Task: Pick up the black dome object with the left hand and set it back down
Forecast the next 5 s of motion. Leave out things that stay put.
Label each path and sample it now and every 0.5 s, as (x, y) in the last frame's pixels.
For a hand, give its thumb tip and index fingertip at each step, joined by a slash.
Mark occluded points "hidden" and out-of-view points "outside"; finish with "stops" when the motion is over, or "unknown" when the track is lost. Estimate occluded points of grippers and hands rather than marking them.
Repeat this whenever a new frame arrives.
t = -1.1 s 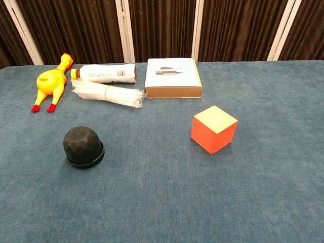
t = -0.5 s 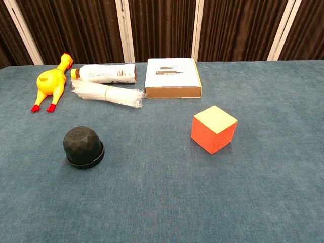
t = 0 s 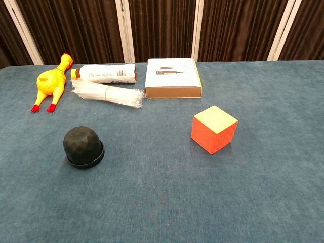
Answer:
black faceted dome cup: (83, 145) (83, 145) (83, 145) (83, 145) (83, 145) (82, 144) (77, 127) (51, 103) (32, 101) hidden (19, 85)
black round base tray: (86, 153) (86, 153) (86, 153) (86, 153) (86, 153) (85, 151) (81, 134) (58, 110) (40, 107) hidden (27, 92)
left robot hand: outside (3, 149)/(11, 96) (55, 175)/(63, 123) (78, 170)/(81, 121) (88, 171)/(91, 123) (88, 170)/(90, 123) (85, 150)/(87, 108) (61, 126)/(55, 85) (43, 123)/(28, 82) outside (29, 108)/(10, 65)

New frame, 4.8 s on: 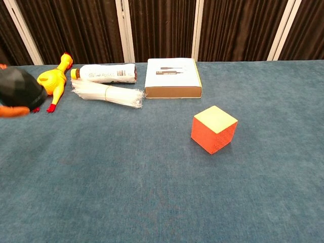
black faceted dome cup: (19, 89) (18, 81) (17, 53) (26, 60) (50, 122) (64, 132) (64, 136) (64, 136) (61, 133) (75, 97) (89, 120)
black round base tray: (27, 95) (27, 88) (27, 61) (35, 67) (55, 128) (67, 139) (68, 143) (68, 143) (65, 140) stops
left robot hand: (28, 110)/(10, 69) (29, 104)/(10, 60) (28, 80)/(9, 32) (35, 86)/(21, 41) (57, 143)/(50, 104) (67, 153)/(66, 115) (66, 143)/(72, 107) (66, 143)/(73, 108) (61, 138)/(67, 107) (73, 99)/(78, 71) (90, 124)/(94, 98)

